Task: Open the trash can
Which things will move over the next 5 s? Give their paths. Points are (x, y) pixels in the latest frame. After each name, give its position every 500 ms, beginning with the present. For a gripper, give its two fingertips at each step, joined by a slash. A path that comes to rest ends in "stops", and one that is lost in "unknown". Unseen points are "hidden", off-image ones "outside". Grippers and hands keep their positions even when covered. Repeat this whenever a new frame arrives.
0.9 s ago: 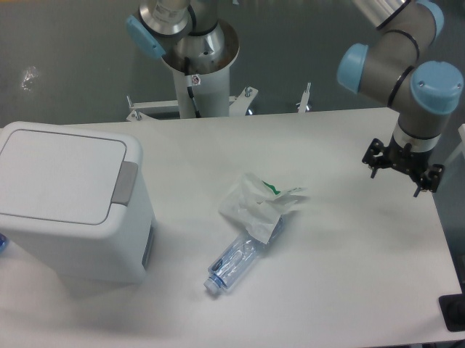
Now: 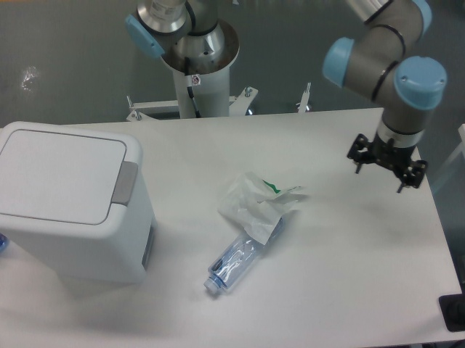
white trash can lid: (60, 176) (60, 176) (60, 176) (60, 176) (60, 176) (60, 176) (60, 176) (60, 176) (48, 164) (7, 149) (7, 149)
gripper: (404, 188)/(364, 171) (358, 195)/(316, 185) (316, 193)/(270, 186) (269, 199)/(221, 192) (238, 194)/(188, 188) (204, 199)/(152, 191) (187, 198)/(134, 189) (180, 201)/(128, 192) (180, 202)/(129, 193) (183, 207)/(130, 197) (271, 207)/(216, 200)

